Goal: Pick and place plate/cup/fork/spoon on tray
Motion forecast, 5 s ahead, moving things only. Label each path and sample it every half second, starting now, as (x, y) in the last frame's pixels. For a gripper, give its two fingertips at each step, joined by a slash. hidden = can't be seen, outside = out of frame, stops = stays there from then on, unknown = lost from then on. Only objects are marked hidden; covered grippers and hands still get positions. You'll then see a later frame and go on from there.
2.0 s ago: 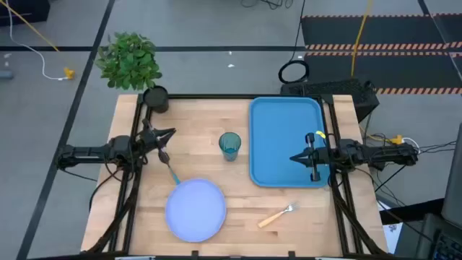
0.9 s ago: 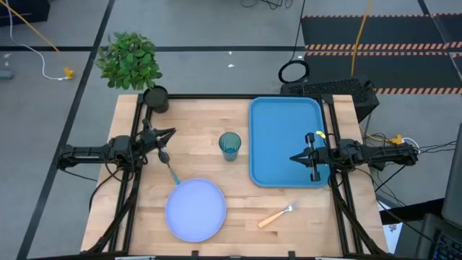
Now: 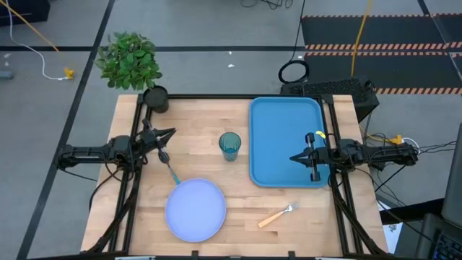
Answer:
robot's left gripper: (176, 129)/(176, 131) (176, 129)/(176, 131) (173, 125)/(173, 127) (171, 124)/(172, 125) (163, 118)/(164, 119) (149, 108)/(150, 109) (175, 104)/(176, 107) (204, 112)/(204, 114) (207, 112)/(208, 114) (220, 126)/(220, 128) (231, 143)/(230, 147)
robot's right gripper: (290, 159)/(290, 159) (290, 159)/(290, 159) (290, 159)/(290, 159) (290, 159)/(290, 159) (290, 159)/(290, 159) (290, 158)/(290, 158) (292, 149)/(292, 149) (301, 134)/(301, 134) (282, 127)/(282, 127) (275, 135)/(275, 135) (276, 144)/(276, 144)

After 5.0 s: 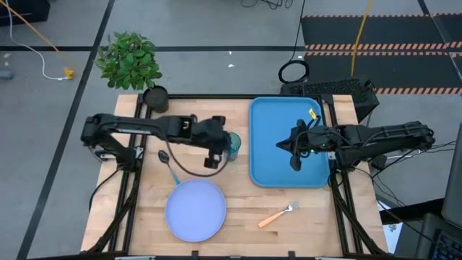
teal translucent cup: (230, 147) (230, 147) (230, 147) (235, 144) (249, 117) (263, 93) (264, 86) (259, 96) (257, 103) stops
robot's left gripper: (231, 143)/(230, 147) (228, 150)/(226, 159) (228, 154)/(226, 159) (231, 152)/(231, 153) (245, 128)/(244, 128) (254, 99)/(254, 100) (260, 94)/(260, 95) (255, 104)/(255, 105) (254, 108)/(253, 109) (258, 106)/(257, 108) (258, 105)/(258, 107)
robot's right gripper: (276, 144)/(276, 144) (276, 144)/(276, 144) (275, 145)/(275, 145) (273, 148)/(273, 148) (277, 152)/(277, 152) (281, 159)/(281, 159) stops

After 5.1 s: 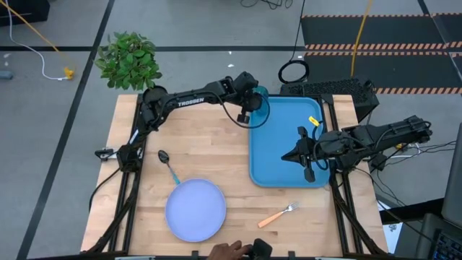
lavender plate: (195, 210) (195, 210) (195, 210) (195, 210) (195, 210) (195, 210) (195, 210) (195, 210) (200, 203) (207, 195) (213, 186)
robot's left gripper: (258, 104)/(258, 106) (257, 102)/(257, 105) (259, 102)/(258, 108) (259, 105)/(258, 112) (234, 151)/(232, 157) (205, 171)/(205, 178) (194, 168)/(196, 174) (197, 163)/(199, 169) (199, 162)/(200, 168) (199, 162)/(200, 168) (203, 155)/(204, 161)
robot's right gripper: (282, 158)/(282, 158) (282, 158)/(282, 158) (282, 159)/(282, 159) (282, 159)/(282, 159) (269, 164)/(269, 164) (245, 186)/(245, 186) (232, 218)/(229, 214) (223, 224)/(219, 219) (225, 220)/(222, 217) (224, 219)/(224, 219) (231, 210)/(231, 210)

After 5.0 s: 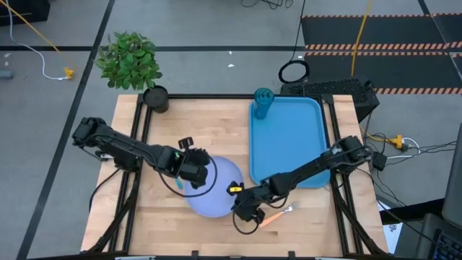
lavender plate: (213, 186) (240, 167) (266, 148) (284, 147) (289, 141) (287, 136) stops
robot's left gripper: (203, 155)/(204, 161) (205, 146)/(207, 152) (214, 140)/(216, 146) (222, 129)/(224, 136) (221, 126)/(223, 132) (222, 127)/(225, 133) (224, 127)/(226, 133) (224, 127)/(226, 133) (226, 141)/(229, 147) (233, 166)/(235, 173) (237, 169)/(239, 176)
robot's right gripper: (231, 210)/(231, 210) (246, 192)/(246, 192) (269, 176)/(269, 176) (281, 171)/(281, 171) (282, 164)/(282, 163) (279, 158)/(279, 158) (277, 157)/(277, 156) (273, 156)/(275, 152) (274, 182)/(274, 175) (283, 209)/(281, 202) (285, 219)/(282, 212)

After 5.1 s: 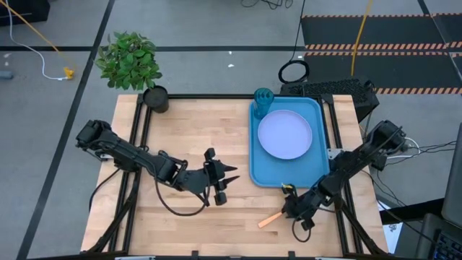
fork with orange handle: (279, 215) (279, 218) (279, 218) (273, 204) (265, 179) (261, 162) (261, 161) (261, 160) (257, 148) (253, 133) (263, 139)
robot's left gripper: (238, 169)/(239, 176) (239, 170)/(241, 178) (239, 170)/(241, 177) (239, 172)/(241, 179) (244, 168)/(246, 175) (249, 159)/(251, 167) (258, 158)/(262, 170) (259, 161)/(260, 164) (255, 160)/(256, 161) (250, 138)/(252, 140) (266, 143)/(267, 145)
robot's right gripper: (285, 218)/(282, 211) (282, 215)/(282, 214) (282, 218)/(282, 218) (277, 201)/(276, 201) (269, 174)/(269, 173) (264, 158)/(264, 157) (264, 157)/(264, 157) (264, 157)/(264, 157) (263, 159)/(263, 157) (258, 161)/(261, 154) (256, 163)/(259, 154)

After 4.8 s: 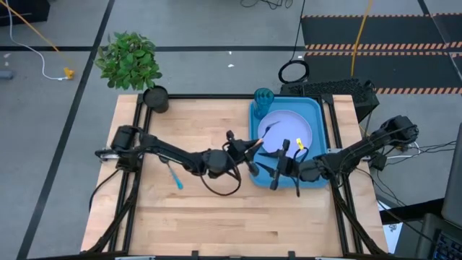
fork with orange handle: (262, 138) (266, 141) (268, 145) (270, 150) (272, 157) (273, 164) (274, 171) (274, 178) (275, 182) (277, 184) (279, 186)
robot's left gripper: (262, 140)/(263, 142) (267, 144)/(268, 146) (267, 147)/(268, 148) (269, 152)/(270, 154) (271, 157)/(272, 160) (270, 157)/(272, 162) (269, 158)/(271, 167) (270, 164)/(270, 173) (270, 179)/(267, 187) (269, 186)/(265, 194) (271, 192)/(267, 200)
robot's right gripper: (256, 160)/(259, 153) (255, 165)/(258, 154) (257, 165)/(260, 153) (256, 169)/(258, 157) (256, 170)/(256, 165) (258, 167)/(258, 165) (263, 175)/(263, 173) (267, 188)/(266, 185) (266, 192)/(265, 190) (269, 197)/(267, 195) (269, 198)/(268, 196)

